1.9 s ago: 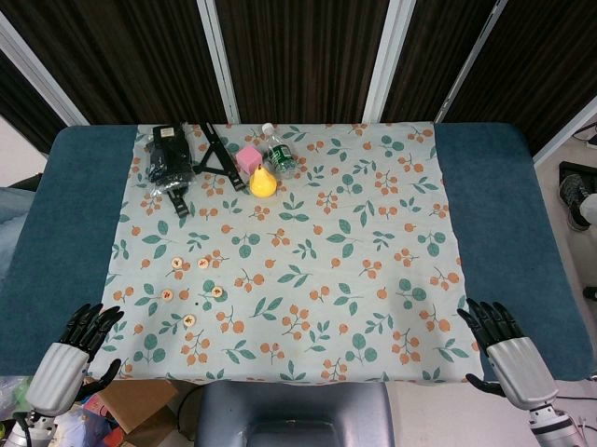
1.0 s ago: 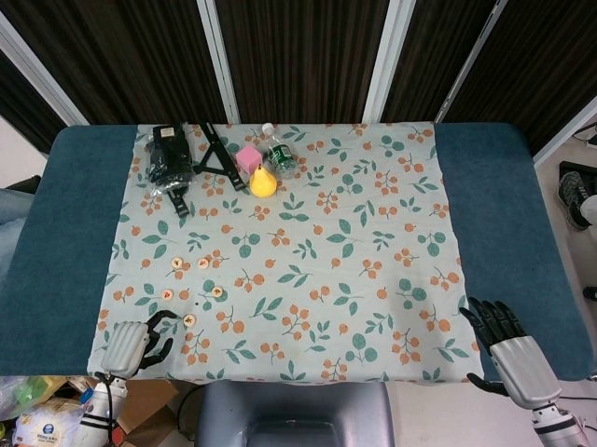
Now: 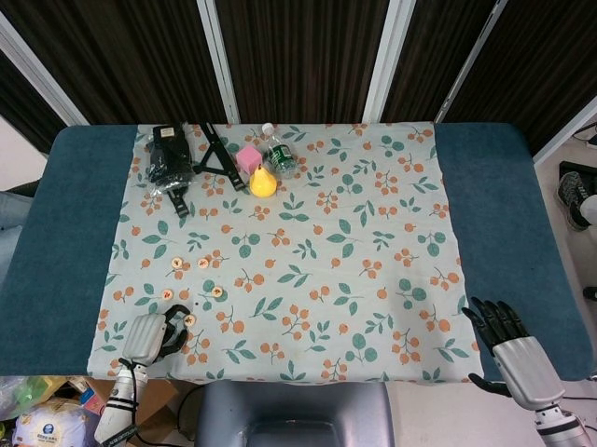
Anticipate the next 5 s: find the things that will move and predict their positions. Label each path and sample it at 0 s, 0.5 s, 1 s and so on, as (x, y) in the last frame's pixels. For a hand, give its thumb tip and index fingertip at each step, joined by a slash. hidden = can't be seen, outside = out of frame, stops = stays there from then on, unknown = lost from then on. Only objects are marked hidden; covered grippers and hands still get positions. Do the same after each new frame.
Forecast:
round wooden chess piece: (189, 320) (187, 317) (179, 306) (164, 295) (166, 294) (166, 294) hidden (166, 294) (166, 294) (166, 294) hidden
round wooden chess piece: (217, 291) (217, 291) (217, 291) (217, 291) (217, 291) (217, 291) (217, 291) (217, 291) (217, 292) (216, 292) (190, 290)
left robot hand: (186, 331)/(188, 313) (186, 325)/(187, 309) (177, 314)/(179, 300) (164, 302)/(164, 289) (165, 301)/(166, 288) (166, 301)/(167, 284) (193, 299)/(195, 280) (214, 299)/(216, 280) (218, 299)/(219, 284) (218, 298)/(218, 285) (192, 297)/(193, 283)

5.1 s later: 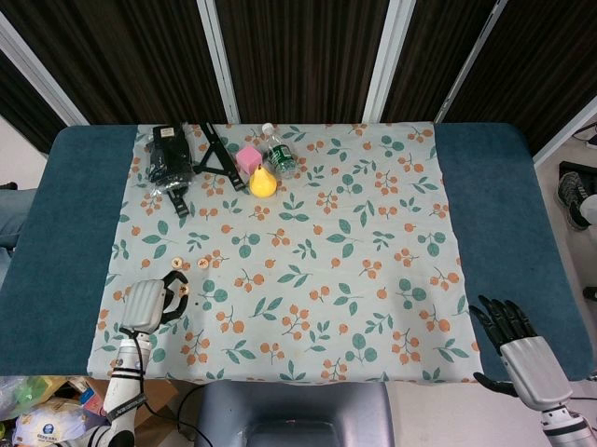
round wooden chess piece: (184, 290) (168, 292) stops
round wooden chess piece: (177, 263) (177, 263) (177, 263) (177, 263) (177, 263) (177, 263) (177, 263) (177, 263) (179, 263) (177, 266) (163, 285)
left robot hand: (186, 296)/(187, 282) (172, 299)/(172, 286) (168, 299)/(168, 287) (167, 296)/(168, 283) (173, 282)/(173, 267) (180, 260)/(179, 244) (178, 267)/(178, 251) (177, 268)/(176, 255) (179, 270)/(178, 257) (177, 274)/(176, 260) (162, 292)/(161, 279)

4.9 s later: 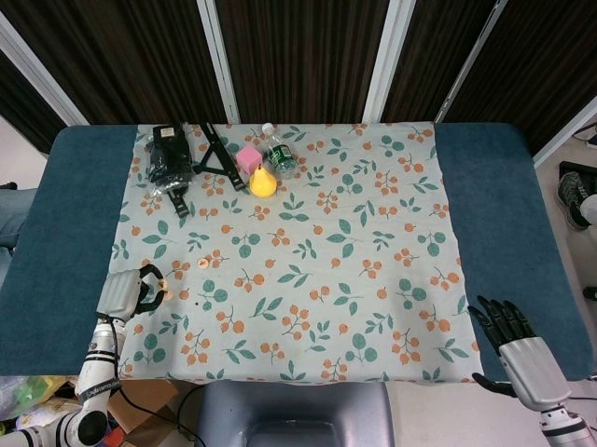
round wooden chess piece: (203, 264) (203, 264) (203, 264) (203, 264) (203, 264) (203, 264) (203, 264) (203, 264) (201, 262) (179, 277) (168, 286)
left robot hand: (162, 291)/(161, 278) (162, 296)/(161, 283) (162, 297)/(163, 284) (167, 290)/(167, 273) (183, 270)/(183, 252) (195, 268)/(196, 249) (201, 270)/(202, 254) (203, 270)/(203, 257) (201, 269)/(201, 255) (179, 284)/(180, 271) (167, 294)/(168, 280)

